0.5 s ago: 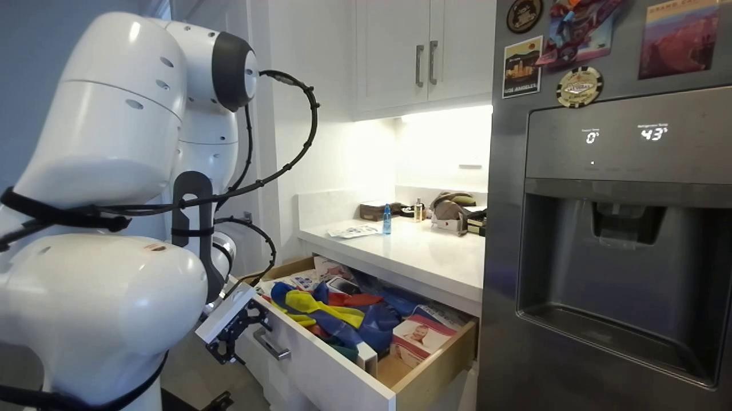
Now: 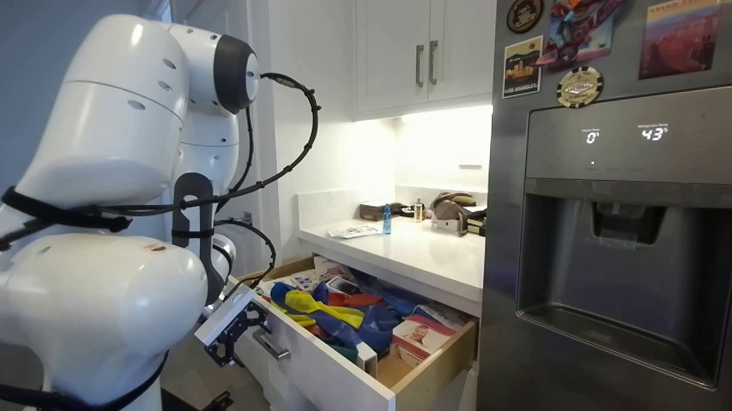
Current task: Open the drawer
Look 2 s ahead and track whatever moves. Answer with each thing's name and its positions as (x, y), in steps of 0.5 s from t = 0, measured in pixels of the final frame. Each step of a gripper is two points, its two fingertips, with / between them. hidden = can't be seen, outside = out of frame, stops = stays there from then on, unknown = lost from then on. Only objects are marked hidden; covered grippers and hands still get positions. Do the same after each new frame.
gripper: (267, 335)/(243, 364) (271, 338)/(245, 368) (264, 309)/(238, 334) (274, 259)/(248, 278) (298, 238)/(272, 251)

